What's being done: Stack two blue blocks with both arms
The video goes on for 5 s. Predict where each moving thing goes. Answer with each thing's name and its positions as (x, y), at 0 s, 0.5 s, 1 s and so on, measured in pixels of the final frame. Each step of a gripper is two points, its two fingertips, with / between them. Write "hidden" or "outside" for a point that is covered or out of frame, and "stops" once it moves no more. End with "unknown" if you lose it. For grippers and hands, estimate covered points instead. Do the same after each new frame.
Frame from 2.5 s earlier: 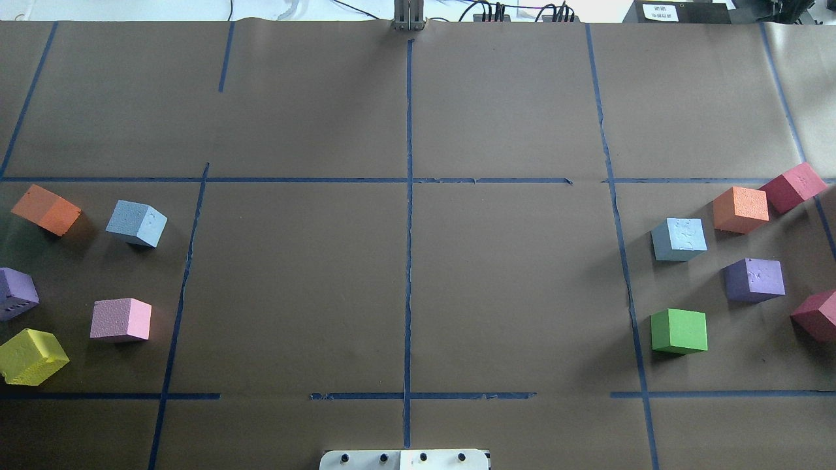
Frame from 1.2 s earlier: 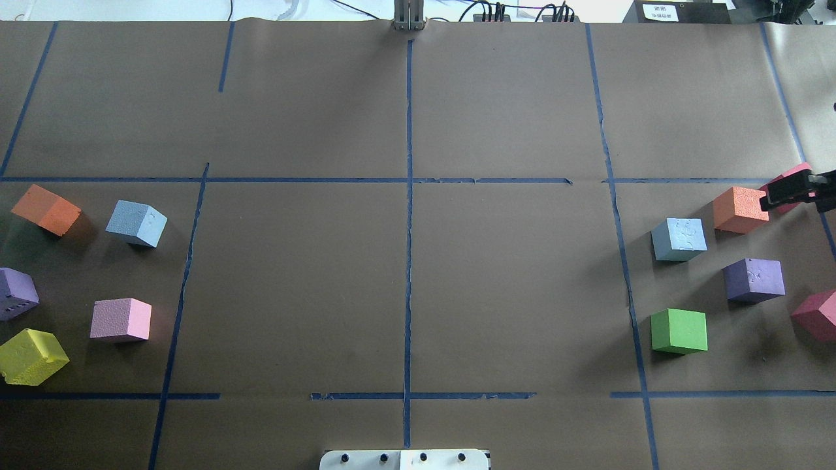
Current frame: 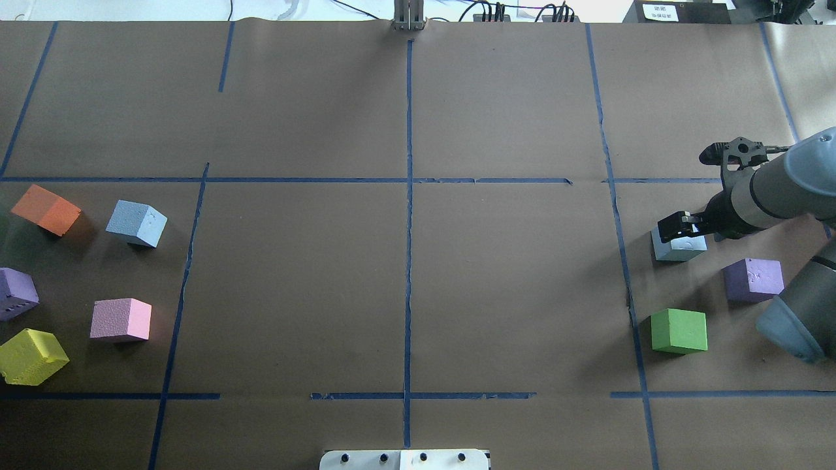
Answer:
light blue foam block: (679, 239) (678, 239) (674, 238) (608, 223) (469, 211) (425, 221) (401, 226) stops
robot's left gripper: outside outside outside outside outside outside outside outside outside outside (38, 181)/(88, 189)
robot's right gripper: (662, 238)/(711, 237) (656, 244)/(704, 242) (652, 243)/(689, 241) (592, 222)/(622, 220) (442, 209)/(475, 210) (385, 226)/(415, 228) (376, 226)/(423, 227) (411, 167)/(464, 166) (609, 94)/(662, 81) outside outside

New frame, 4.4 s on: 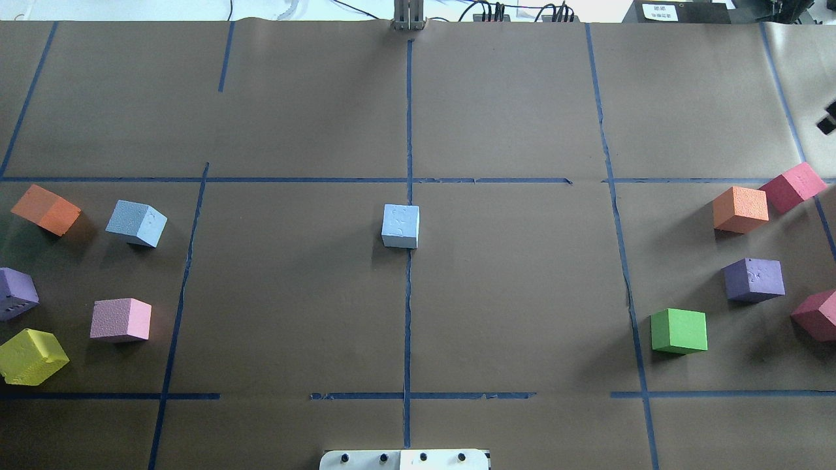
light blue foam block: (136, 223) (136, 223) (136, 223) (136, 224) (142, 222) (184, 201) (286, 181) (362, 198) (394, 211) stops
robot's left gripper: outside (25, 176)/(75, 184) (101, 207)/(145, 216) (116, 217)/(160, 228) (127, 219)/(168, 228) (153, 210)/(180, 216) (274, 177)/(305, 181) (374, 195)/(405, 198) (381, 208)/(410, 212) (380, 211)/(410, 215) (379, 206)/(427, 208)
robot's right gripper: (813, 129)/outside outside stops

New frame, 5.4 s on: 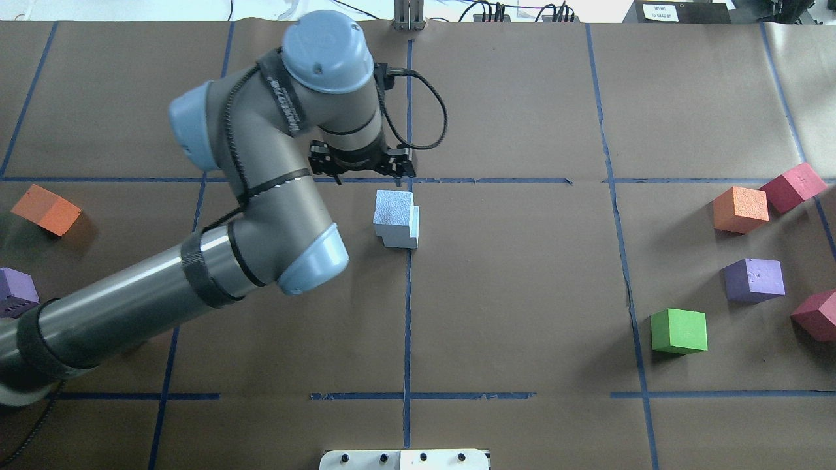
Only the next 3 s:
robot's left gripper: (346, 181)/(399, 183) (157, 139)/(209, 154) outside outside outside stops

